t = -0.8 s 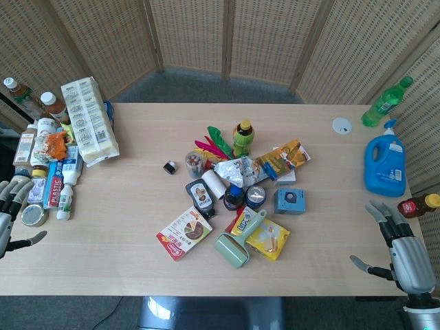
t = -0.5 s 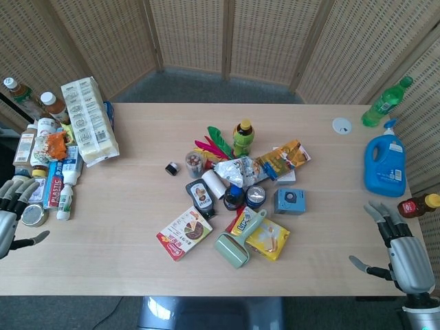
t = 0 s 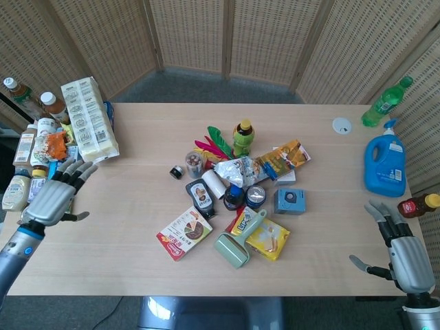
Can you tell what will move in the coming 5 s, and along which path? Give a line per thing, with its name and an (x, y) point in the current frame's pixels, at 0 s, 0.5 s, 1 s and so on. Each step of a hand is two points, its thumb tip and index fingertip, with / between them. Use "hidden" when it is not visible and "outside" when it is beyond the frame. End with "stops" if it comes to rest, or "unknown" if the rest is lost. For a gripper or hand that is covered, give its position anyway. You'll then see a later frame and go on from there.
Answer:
left robot hand: (89, 213)/(97, 166) (127, 200)/(144, 159) (153, 195)/(171, 157) (160, 191)/(178, 155) (164, 185)/(181, 151) (170, 182)/(186, 153) (177, 182)/(189, 153) (179, 181)/(192, 152) (176, 177)/(189, 149) (177, 172)/(181, 151) (178, 172)/(181, 158)
right robot hand: (350, 256)/(365, 205) (352, 253)/(367, 203) (355, 251)/(372, 200) (357, 248)/(374, 197) (357, 245)/(376, 196) stops

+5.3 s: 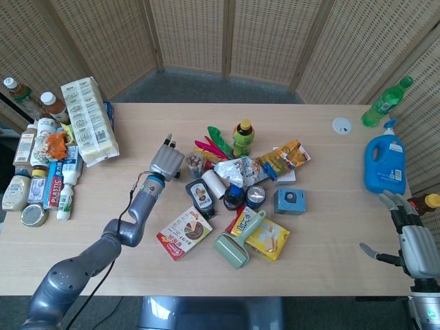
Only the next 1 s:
left robot hand: (179, 173)/(180, 162) (179, 164)/(179, 155) (176, 146)/(177, 137)
right robot hand: (360, 243)/(379, 195) (357, 246)/(376, 197) (357, 252)/(375, 200)

